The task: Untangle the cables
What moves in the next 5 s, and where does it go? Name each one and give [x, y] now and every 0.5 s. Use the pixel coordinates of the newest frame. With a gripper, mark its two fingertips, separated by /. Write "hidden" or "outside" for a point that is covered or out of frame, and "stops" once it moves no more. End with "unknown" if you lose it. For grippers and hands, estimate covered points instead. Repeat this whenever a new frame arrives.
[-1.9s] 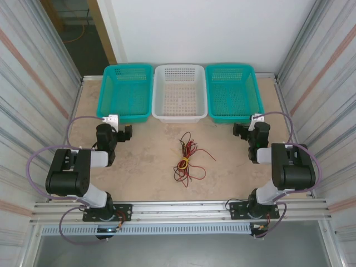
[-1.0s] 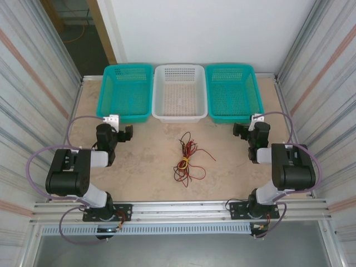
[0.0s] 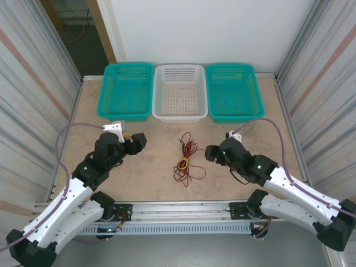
tangled cable bundle: [188, 160] [188, 160] [189, 159] [182, 148] [174, 139] [174, 141] [173, 140] [172, 138] [177, 134] [178, 124] [170, 113]
yellow cable: [184, 161] [184, 161] [184, 162] [180, 151] [175, 141] [174, 143] [173, 143] [171, 141] [177, 134] [179, 126] [174, 118]
red cable: [193, 155] [193, 155] [193, 155] [185, 144] [177, 134] [177, 136] [176, 136] [176, 133] [180, 124] [179, 112] [168, 100]
red cable: [188, 159] [188, 159] [189, 158] [182, 148] [175, 139] [175, 141] [174, 140] [173, 138] [178, 134] [179, 125] [172, 113]
robot's left gripper: [131, 137]/[144, 135] [137, 141]/[149, 139] [137, 143]/[149, 141] [144, 135]/[159, 135] [162, 126]/[170, 128] [166, 130]/[171, 131] [169, 135]/[171, 136] [170, 132]/[170, 132] [177, 131]/[177, 131] [176, 120]/[176, 121] [159, 97]/[160, 97]
robot's right gripper: [209, 149]/[226, 152] [190, 157]/[195, 157] [191, 160]/[193, 160] [186, 144]/[187, 144] [181, 134]/[181, 134] [180, 138]/[180, 137] [179, 137]/[180, 136] [178, 136]/[179, 136] [190, 120]/[190, 120] [188, 121]/[188, 121] [176, 131]/[176, 131]

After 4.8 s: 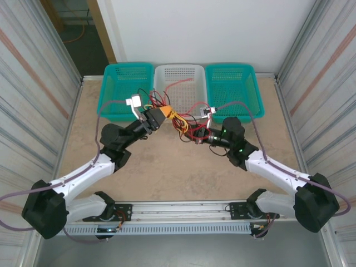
tangled cable bundle: [176, 115] [162, 110] [164, 116] [169, 120] [159, 105] [149, 94] [153, 105] [167, 120] [163, 109] [148, 91] [145, 97]
yellow cable: [178, 120] [168, 115] [172, 113] [177, 114] [168, 110] [161, 105] [169, 103] [187, 102] [176, 107] [164, 112] [177, 103]
red cable: [174, 102] [160, 98] [163, 105] [170, 108] [156, 93] [143, 83] [149, 94] [168, 109] [161, 97] [143, 79] [140, 86]
red cable: [177, 116] [164, 109] [166, 115] [171, 120] [161, 104] [150, 93] [154, 104] [169, 120] [166, 109] [150, 90] [147, 96]
robot's left gripper: [171, 107]/[170, 108] [150, 94]/[151, 94] [159, 110]/[159, 110] [168, 118]/[169, 119] [159, 98]/[160, 99] [132, 83]/[133, 83] [147, 98]/[148, 98] [166, 115]/[166, 116] [162, 105]/[162, 106] [137, 78]/[139, 78] [140, 93]/[141, 93]
robot's right gripper: [181, 128]/[181, 128] [174, 137]/[175, 137] [194, 99]/[194, 99] [202, 89]/[202, 90] [185, 113]/[186, 113] [176, 139]/[176, 139] [199, 98]/[200, 98] [220, 68]/[220, 68] [195, 101]/[195, 102] [175, 145]/[176, 145] [220, 108]/[220, 108]

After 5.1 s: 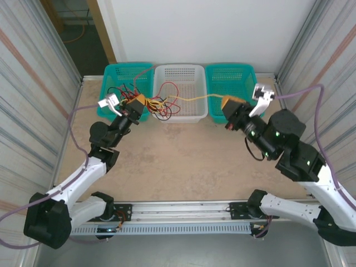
tangled cable bundle: [147, 102] [159, 118] [164, 115] [138, 114] [154, 126] [169, 137] [185, 149] stops
yellow cable: [183, 99] [199, 87] [202, 107] [245, 110] [242, 105] [239, 99] [236, 94] [215, 95] [196, 96] [191, 95] [157, 74]
red cable: [142, 91] [158, 107] [162, 102] [132, 102] [149, 117] [166, 131] [182, 146] stops
red cable: [149, 101] [161, 117] [166, 115] [140, 113] [155, 126] [171, 138] [187, 150] stops
robot's left gripper: [141, 96]/[142, 96] [154, 113]/[154, 114] [158, 106]/[158, 107] [131, 109]/[132, 109] [165, 138]/[167, 138] [168, 142]/[184, 143] [136, 125]/[155, 130] [163, 103]/[176, 116] [174, 113]/[181, 121] [177, 117]/[177, 118] [136, 88]/[137, 88]
robot's right gripper: [226, 98]/[226, 98] [246, 57]/[246, 57] [236, 101]/[236, 101] [277, 101]/[277, 102] [306, 75]/[306, 76] [302, 78]/[302, 79] [282, 75]/[282, 75] [234, 73]/[234, 73] [223, 69]/[223, 69] [221, 68]/[221, 68] [221, 78]/[230, 84]

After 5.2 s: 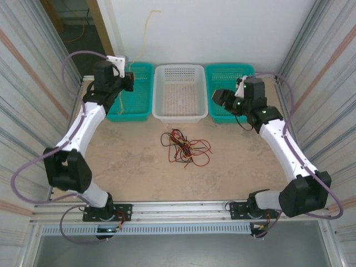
tangled cable bundle: [185, 149] [185, 149] [185, 149] [185, 149] [185, 149] [185, 149] [186, 150] [188, 151] [185, 159] [184, 157] [187, 159]
yellow cable: [136, 60] [138, 70] [139, 80] [139, 84] stops
red cable: [182, 146] [182, 146] [182, 146] [182, 146] [182, 146] [182, 146] [183, 142] [184, 135] [180, 125] [178, 108] [177, 92]
red cable: [187, 150] [187, 150] [187, 150] [187, 150] [187, 150] [187, 150] [188, 150] [189, 152] [185, 158] stops
robot's left gripper: [132, 74]/[132, 74] [130, 85]/[130, 85] [115, 83]/[131, 84] [137, 96]/[149, 97] [152, 144]/[160, 144] [175, 154]/[181, 156] [176, 152]/[179, 153] [179, 134]/[180, 134] [175, 123]/[176, 123] [170, 103]/[171, 103] [170, 93]/[170, 93]
robot's right gripper: [214, 96]/[222, 101] [213, 109]/[221, 114] [213, 116]/[226, 122] [205, 129]/[215, 131] [191, 143]/[198, 144] [193, 142]/[201, 143] [194, 141]/[201, 143] [192, 132]/[205, 135] [183, 132]/[195, 132] [180, 127]/[192, 123] [175, 121]/[182, 118]

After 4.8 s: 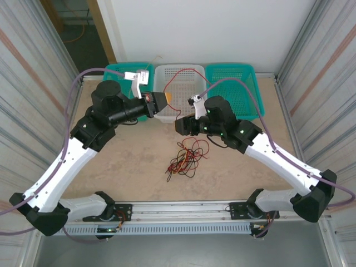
red cable: [179, 96] [176, 87] [179, 95] [178, 101] [187, 100] [202, 98] [217, 95] [226, 93] stops
red cable: [185, 158] [185, 158] [185, 158] [185, 158] [185, 158] [185, 158] [185, 158] [185, 158] [185, 158] [185, 158] [184, 147]
robot's left gripper: [171, 96]/[171, 96] [166, 86]/[166, 86] [173, 90]/[173, 90] [173, 91]/[173, 91] [160, 95]/[169, 92] [157, 122]/[168, 121] [163, 138]/[173, 139] [167, 140]/[176, 141] [168, 137]/[176, 137] [168, 137]/[176, 137] [171, 130]/[177, 131]
robot's right gripper: [175, 123]/[183, 119] [174, 119]/[183, 115] [173, 102]/[184, 95] [173, 104]/[176, 103] [184, 96]/[184, 96] [238, 53]/[239, 53] [233, 76]/[243, 78] [199, 119]/[211, 118] [184, 152]/[191, 150] [187, 151]/[188, 151] [182, 126]/[183, 126]

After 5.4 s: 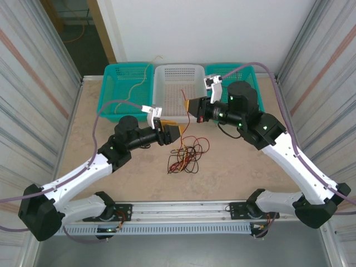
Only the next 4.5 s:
red cable: [183, 133] [187, 117] [183, 111] [179, 105] [176, 101] [185, 101] [224, 92] [232, 99] [229, 101] [229, 101]
robot's left gripper: [176, 124]/[184, 128] [186, 126]/[192, 132] [190, 119]/[190, 119] [172, 91]/[172, 91] [176, 91]/[176, 91] [171, 95]/[172, 91] [153, 131]/[160, 129] [158, 162]/[167, 162] [160, 163]/[167, 163] [166, 163]/[167, 163]
robot's right gripper: [186, 102]/[186, 102] [196, 82]/[196, 82] [200, 78]/[203, 78] [184, 108]/[194, 105] [173, 114]/[180, 111] [176, 109]/[177, 109] [223, 76]/[223, 76] [227, 90]/[237, 93] [217, 99]/[228, 100] [228, 106]/[239, 109]

